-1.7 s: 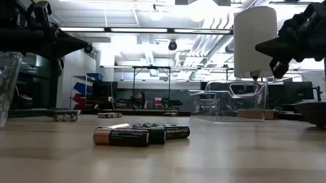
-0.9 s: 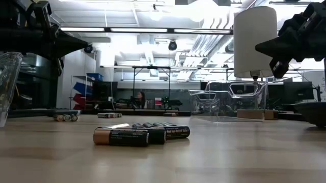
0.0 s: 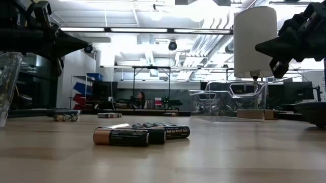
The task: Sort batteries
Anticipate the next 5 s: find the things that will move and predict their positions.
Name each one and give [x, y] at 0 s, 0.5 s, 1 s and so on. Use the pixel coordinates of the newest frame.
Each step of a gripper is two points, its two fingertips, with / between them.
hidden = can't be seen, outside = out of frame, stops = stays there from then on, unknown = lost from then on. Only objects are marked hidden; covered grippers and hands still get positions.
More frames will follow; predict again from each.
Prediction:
robot's right gripper: [255, 50]/[255, 50] [255, 50]/[255, 50] [255, 50]/[255, 50] [255, 50]/[255, 50] [264, 5]/[264, 5] outside outside outside outside outside outside

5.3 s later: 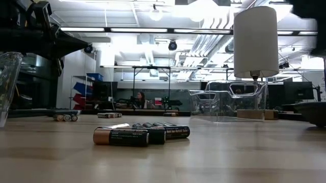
black and copper battery: hidden [238, 67] [239, 116] [242, 116] stops
black and copper battery: hidden hidden hidden hidden hidden hidden hidden [251, 63] [229, 109] [221, 116] [222, 116]
robot's right gripper: [305, 56]/[308, 57] [233, 65]/[237, 67] [250, 60]/[259, 67] outside outside outside outside [245, 60]/[247, 61] [228, 71]/[239, 75] outside outside

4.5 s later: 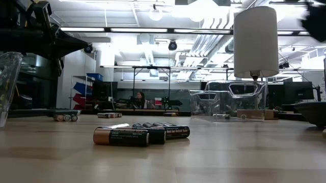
black and copper battery: hidden hidden hidden hidden [226, 99] [221, 118] stops
black and copper battery: hidden hidden hidden hidden hidden hidden hidden hidden hidden [159, 17] [60, 5]
robot's right gripper: outside outside outside [241, 58]/[243, 59] [223, 74]/[228, 77] [233, 46]/[241, 60] outside outside outside [188, 33]/[191, 36] [53, 5]/[55, 9]

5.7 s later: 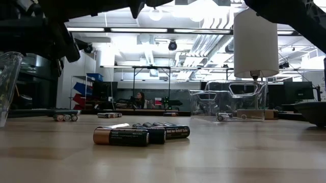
black and copper battery: [171, 127] [171, 127] [171, 127] [171, 127] [171, 127] [171, 127] [171, 127] [178, 127] [195, 125] [196, 71] hidden
robot's right gripper: outside [142, 37]/[155, 47] [211, 64]/[226, 73] [131, 66]/[142, 74] [177, 65]/[184, 77] [161, 95]/[178, 102] [167, 117]/[186, 122] [170, 131]/[190, 134] [199, 134]/[202, 134] [186, 50]/[188, 51] [153, 23]/[155, 26]

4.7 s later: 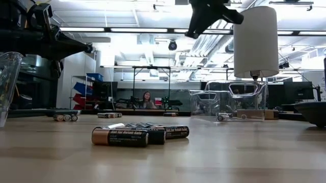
black and copper battery: [192, 35] hidden [37, 7] hidden hidden hidden hidden hidden hidden hidden hidden
black and copper battery: hidden hidden hidden hidden hidden hidden hidden hidden hidden [161, 52] [70, 2]
robot's right gripper: [190, 37]/[192, 38] outside [38, 6]/[40, 11] outside outside [89, 34]/[107, 52] [216, 90]/[221, 93] outside outside [153, 55]/[155, 57] outside

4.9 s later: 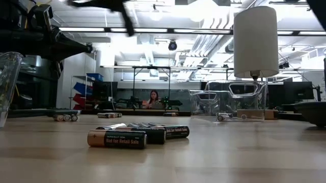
black and copper battery: [170, 132] [170, 132] [170, 132] [170, 132] [170, 132] [170, 132] [170, 132] [171, 133] [178, 117] [142, 44] [47, 14]
robot's right gripper: outside/[71, 3] outside outside [149, 62]/[164, 71] [206, 101]/[193, 101] [189, 126]/[177, 119] [181, 126]/[168, 119] [190, 148]/[181, 141] [205, 138]/[203, 137] [146, 60]/[146, 60] outside

